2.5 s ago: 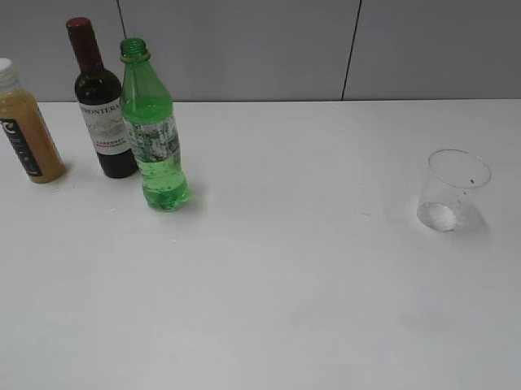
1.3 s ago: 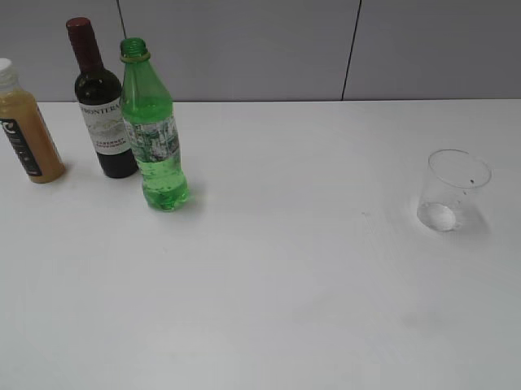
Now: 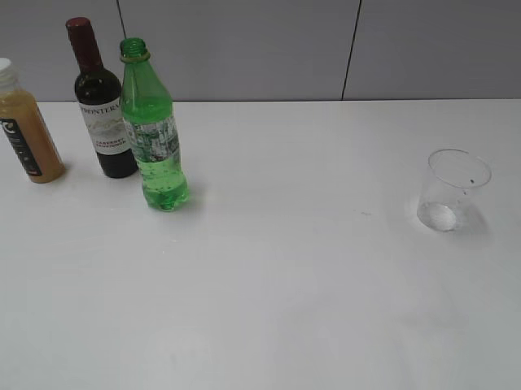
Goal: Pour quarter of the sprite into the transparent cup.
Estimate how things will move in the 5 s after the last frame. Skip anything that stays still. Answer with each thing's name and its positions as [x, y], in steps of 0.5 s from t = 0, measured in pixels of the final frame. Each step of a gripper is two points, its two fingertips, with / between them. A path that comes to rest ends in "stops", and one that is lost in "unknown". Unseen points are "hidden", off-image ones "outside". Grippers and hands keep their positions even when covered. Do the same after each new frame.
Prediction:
robot's right gripper: outside outside [500, 156]/outside [456, 170]/[512, 160] [456, 197]/[511, 194] [446, 240]/[498, 239] [433, 214]/[481, 213] [425, 210]/[471, 211] [416, 203]/[460, 205] [414, 196]/[454, 199] [414, 197]/[449, 198]

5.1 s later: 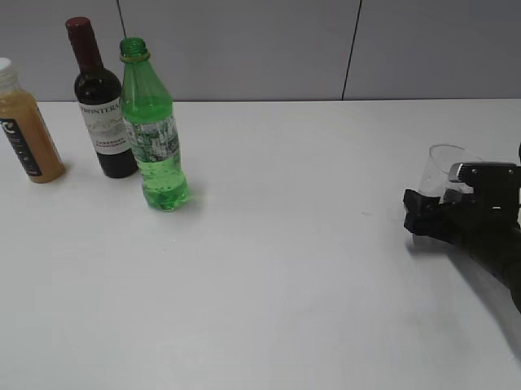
transparent cup: [449, 186] [424, 170] [359, 186] [305, 179] [253, 202] [246, 215] [245, 217] stops
robot's right gripper: [413, 197]/[448, 197] [384, 185]/[416, 177] [319, 216]/[333, 188] [266, 210]/[276, 177] [227, 235]/[238, 203] [219, 244]/[232, 215] [215, 244]/[229, 216] [215, 260]/[230, 219] [266, 242]/[282, 204] [319, 208]/[341, 171] [405, 147]/[449, 134]

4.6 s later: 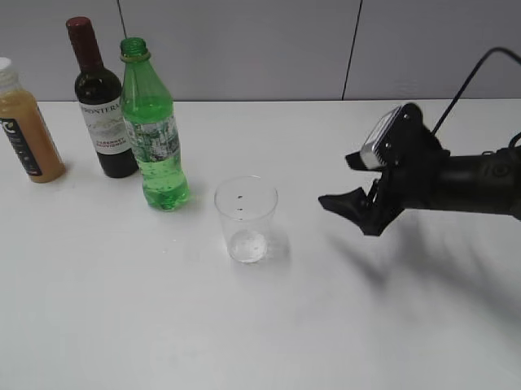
robot's right gripper: [326, 192]/[352, 158] [414, 143]/[459, 132] [479, 124]/outside outside outside outside outside outside outside stops

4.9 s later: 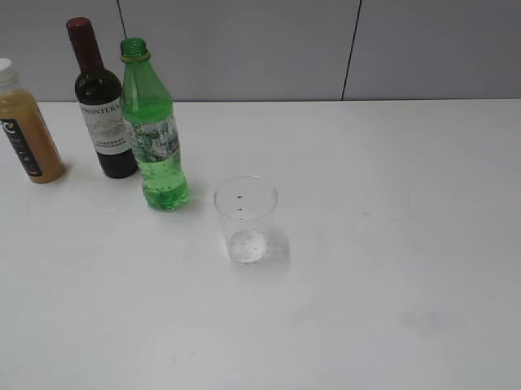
green Sprite bottle: [152, 128] [152, 128] [152, 128] [152, 128] [152, 128] [152, 128] [152, 128] [152, 127] [153, 126] [125, 118] [99, 116]
robot's left gripper: outside outside outside outside [44, 103]/[91, 120] [86, 139]/[132, 154] [128, 130]/[168, 147] [149, 127]/[185, 144] [164, 127]/[189, 140] [124, 123]/[153, 134] [92, 111]/[130, 126]

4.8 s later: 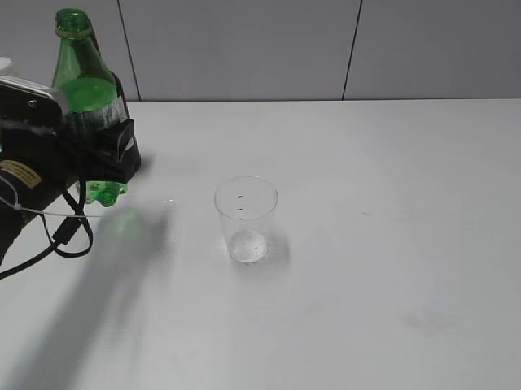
green Sprite bottle: [92, 110] [106, 121] [112, 126] [116, 130] [122, 135] [121, 134] [120, 135] [117, 135] [117, 131] [126, 123] [134, 114]
robot's left gripper: [92, 115]/[127, 126] [90, 118]/[128, 138] [94, 115]/[126, 144] [103, 104]/[128, 136] [110, 106]/[128, 140] [111, 102]/[124, 137] [114, 102]/[122, 137] [111, 102]/[117, 136] [108, 102]/[118, 137] [132, 115]/[156, 147] [129, 125]/[165, 141]

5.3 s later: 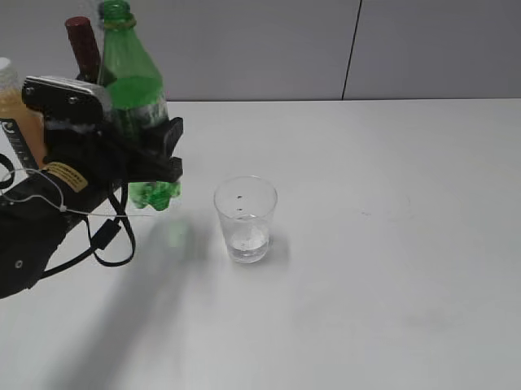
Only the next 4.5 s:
green Sprite bottle: [139, 109] [149, 110] [160, 112] [169, 114] [173, 118] stops
robot's left gripper: [140, 117]/[174, 125] [133, 89]/[166, 95] [162, 106]/[192, 112] [169, 115]/[198, 122] [163, 108]/[205, 117] [152, 114]/[195, 124] [136, 126]/[180, 140] [70, 112]/[118, 124] outside/[23, 102] outside

